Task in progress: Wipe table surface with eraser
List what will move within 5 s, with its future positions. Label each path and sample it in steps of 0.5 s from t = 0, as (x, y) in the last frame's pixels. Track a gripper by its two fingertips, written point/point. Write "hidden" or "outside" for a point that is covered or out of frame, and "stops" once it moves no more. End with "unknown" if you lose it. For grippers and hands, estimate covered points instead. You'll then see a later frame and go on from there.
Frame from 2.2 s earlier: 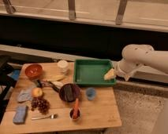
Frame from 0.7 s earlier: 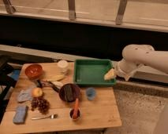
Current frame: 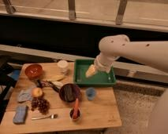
robot's right gripper: (91, 75)/(109, 71) (80, 76)/(98, 70) (77, 77)/(94, 72) (64, 84)/(81, 79) (61, 88)/(77, 82) (62, 88)/(78, 83) (60, 90)/(76, 85) (60, 93)/(75, 89) (60, 93)/(75, 90) (62, 93)/(72, 91) (67, 91)/(69, 91)

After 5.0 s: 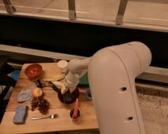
black eraser: (67, 95) (70, 91) (77, 89) (90, 93) (97, 97) (102, 101) (101, 103) (104, 106) (106, 106) (107, 106) (107, 106)
robot's right gripper: (67, 91)/(69, 91) (69, 85)/(70, 85) (76, 83)/(77, 83) (91, 88)/(92, 88) (101, 95)/(103, 95) (103, 96)/(104, 96) (101, 98)/(102, 98) (104, 103)/(105, 103) (108, 105)/(110, 105) (107, 102)/(108, 102) (103, 103)/(104, 103)

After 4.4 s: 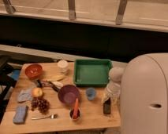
black eraser: (107, 106) (107, 106) (107, 105) (107, 105) (106, 109) (105, 107) (104, 104) (101, 108) (104, 110) (104, 104) (101, 107)
robot's right gripper: (108, 103)/(109, 103) (103, 102)/(104, 102) (106, 107)/(108, 107) (108, 102)/(109, 102) (105, 105)/(106, 105) (107, 106)/(108, 106) (105, 98)/(106, 99) (102, 106)/(103, 106) (105, 107)/(106, 107) (106, 100)/(107, 100) (101, 103)/(102, 103)

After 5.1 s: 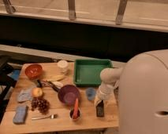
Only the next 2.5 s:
black eraser: (100, 108) (99, 108) (98, 107) (97, 107) (97, 106) (97, 104)
blue cup: (91, 94) (90, 94) (88, 94) stops
robot's right gripper: (101, 104)/(102, 105) (106, 105)/(107, 105) (101, 99)/(103, 99) (98, 103)/(99, 103) (104, 104)/(105, 104) (100, 99)/(101, 99)

